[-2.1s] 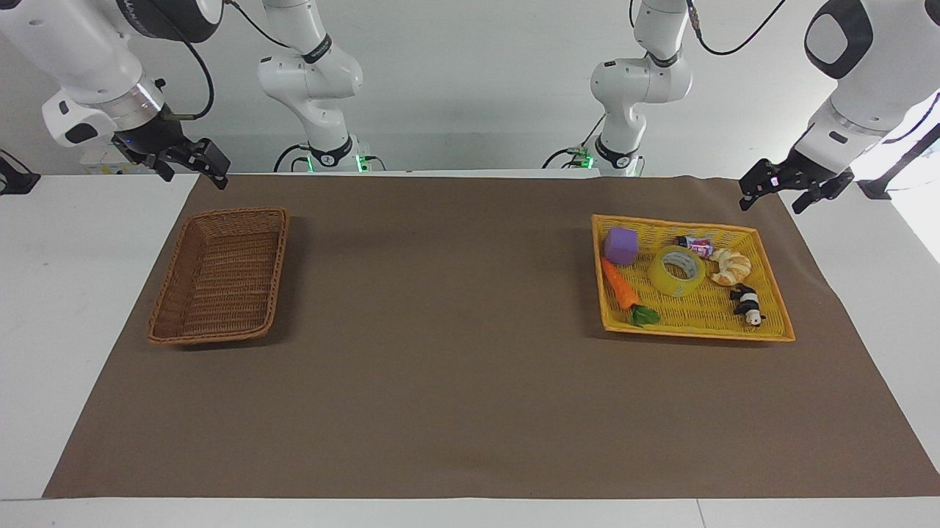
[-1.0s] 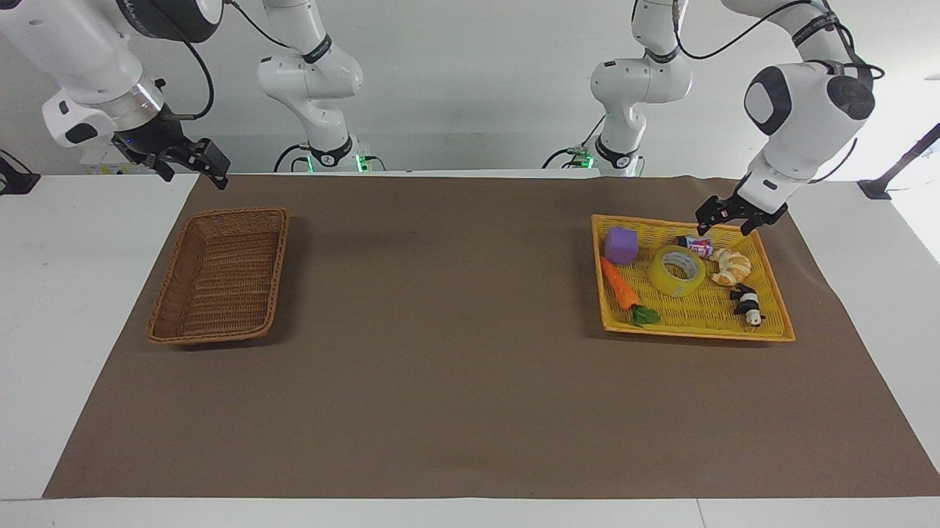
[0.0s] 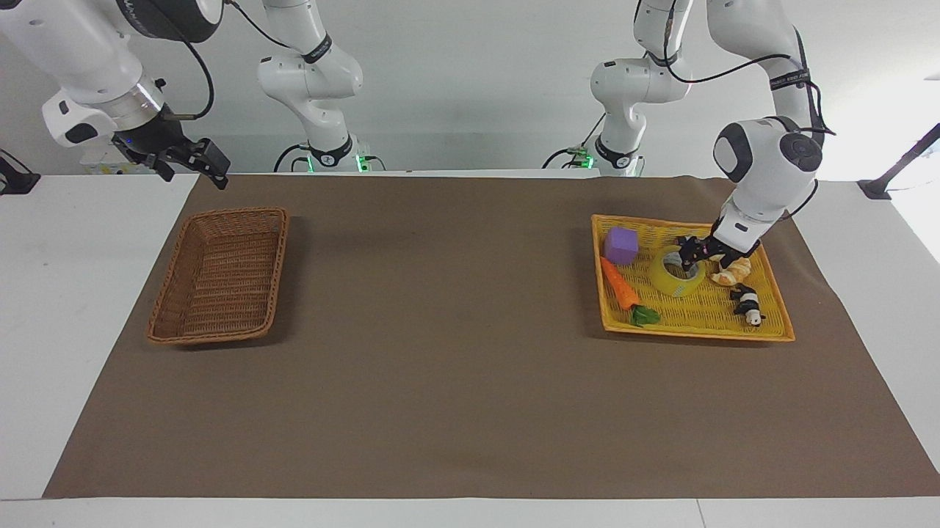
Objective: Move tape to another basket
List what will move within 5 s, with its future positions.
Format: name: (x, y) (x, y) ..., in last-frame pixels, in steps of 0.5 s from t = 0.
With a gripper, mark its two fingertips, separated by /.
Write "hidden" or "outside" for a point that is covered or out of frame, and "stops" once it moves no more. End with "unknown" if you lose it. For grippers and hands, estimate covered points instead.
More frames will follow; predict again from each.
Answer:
yellow tape roll: (677, 271) (677, 271) (677, 271) (677, 271) (697, 273) (657, 273) (524, 233) (510, 225) stops
robot's left gripper: (687, 270)/(722, 266) (688, 272)/(717, 269) (681, 274)/(707, 272) (688, 277)/(696, 276) (708, 277)/(716, 277) (643, 271)/(650, 270) (525, 234)/(533, 232) stops
robot's right gripper: (172, 177)/(222, 185) (172, 177)/(222, 185) (172, 177)/(222, 185) (172, 177)/(222, 185) (172, 177)/(222, 185) (172, 177)/(222, 185) (162, 175)/(210, 183) (193, 194)/(223, 177) (324, 228)/(344, 199) (428, 238)/(449, 210) (462, 229)/(485, 203)

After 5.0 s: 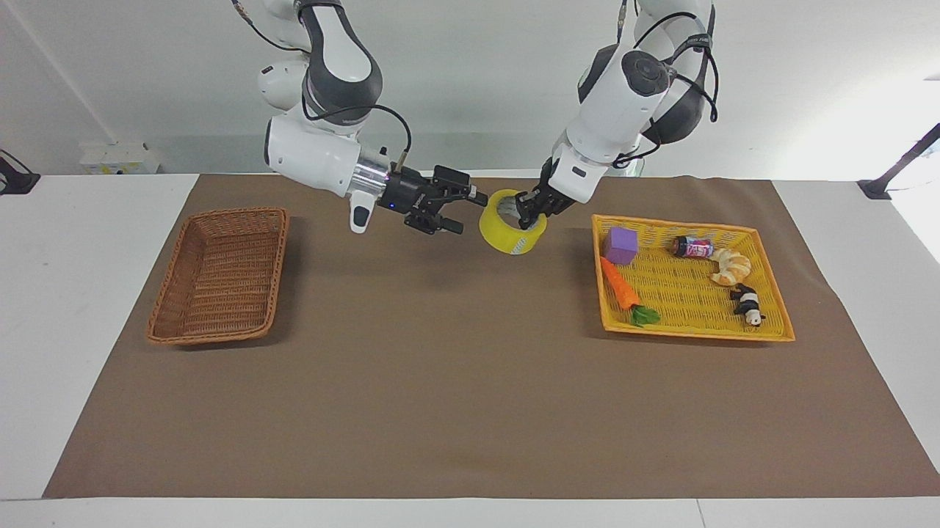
yellow tape roll: (513, 221) (513, 221) (513, 221) (514, 221) (515, 221) (501, 232) (453, 250) (316, 254) (220, 242) (227, 252) (240, 260)
robot's left gripper: (523, 227)/(531, 226) (523, 227)/(531, 225) (523, 227)/(531, 225) (523, 227)/(532, 225) (524, 227)/(532, 225) (522, 226)/(537, 223) (589, 210)/(622, 201) (754, 227)/(787, 221) (786, 220)/(822, 214) (767, 216)/(814, 210) (764, 213)/(811, 208)
robot's right gripper: (463, 228)/(486, 203) (471, 230)/(493, 207) (480, 232)/(502, 210) (482, 231)/(503, 210) (490, 228)/(504, 215) (489, 230)/(503, 218) (435, 250)/(449, 239) (287, 244)/(295, 232) (198, 239)/(206, 226) (214, 250)/(222, 238) (224, 258)/(233, 247)

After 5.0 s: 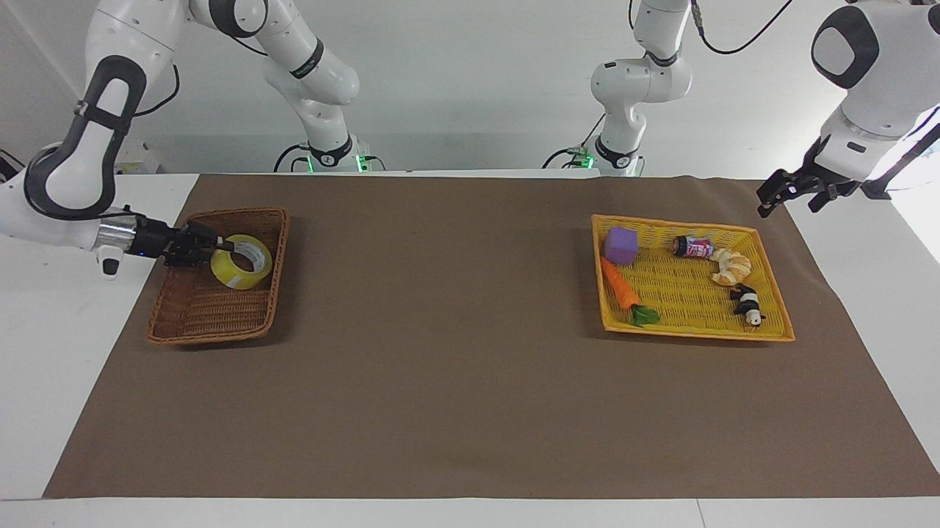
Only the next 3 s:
robot's left gripper: (765, 213)/(812, 208) (763, 213)/(810, 208) (746, 214)/(795, 212) (755, 209)/(804, 207) (749, 213)/(797, 212) stops
robot's right gripper: (224, 258)/(234, 247) (214, 261)/(229, 246) (164, 254)/(197, 235) (164, 231)/(212, 224) (153, 180)/(208, 176) (169, 172)/(224, 169) (160, 177)/(214, 177)

